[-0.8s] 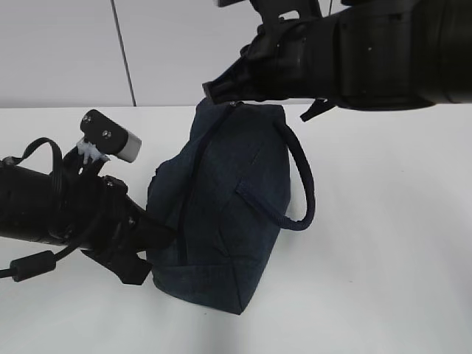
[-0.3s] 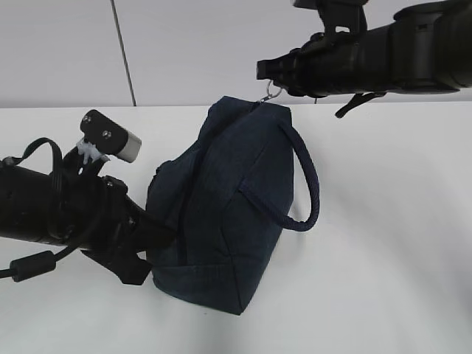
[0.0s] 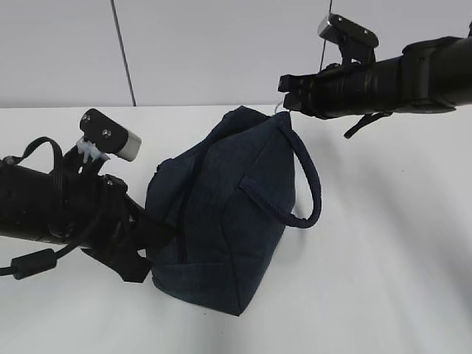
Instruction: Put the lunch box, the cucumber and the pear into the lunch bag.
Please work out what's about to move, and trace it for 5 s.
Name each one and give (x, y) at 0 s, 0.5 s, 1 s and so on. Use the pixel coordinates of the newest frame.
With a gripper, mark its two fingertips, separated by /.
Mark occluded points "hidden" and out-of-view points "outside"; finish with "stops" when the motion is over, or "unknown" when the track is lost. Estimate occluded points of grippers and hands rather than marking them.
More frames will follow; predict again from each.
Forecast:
dark blue lunch bag: (223, 211) (223, 214) (222, 215) (221, 212) (218, 208) (218, 207) (218, 206) (216, 199) (214, 191) (211, 183) (202, 179)
robot's left gripper: (173, 243)/(173, 243) (172, 240)/(172, 240) (169, 236)/(169, 236) (167, 237)/(168, 238) (140, 178)/(164, 199) (187, 73)/(205, 71) (208, 96)/(226, 95) (229, 124)/(238, 124) (229, 106)/(231, 106) (226, 96)/(228, 96) (222, 90)/(225, 91)
robot's right gripper: (286, 105)/(287, 105) (286, 122)/(286, 122) (286, 137)/(287, 137) (276, 133)/(276, 133) (267, 88)/(267, 88) (262, 89)/(263, 89) (262, 89)/(262, 90) (262, 90)/(262, 90) (268, 89)/(268, 89) (274, 129)/(274, 129) (271, 132)/(272, 133)

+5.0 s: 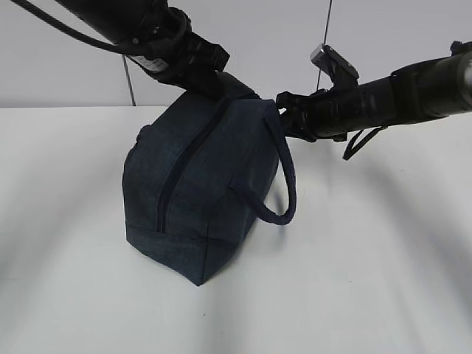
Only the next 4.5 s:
robot's left gripper: (221, 91)/(226, 91) (193, 100)/(213, 104) (113, 63)/(137, 67) outside outside stops
robot's right gripper: (269, 132)/(271, 133) (276, 92)/(294, 102) (356, 111)/(378, 111) (463, 166)/outside outside outside stops

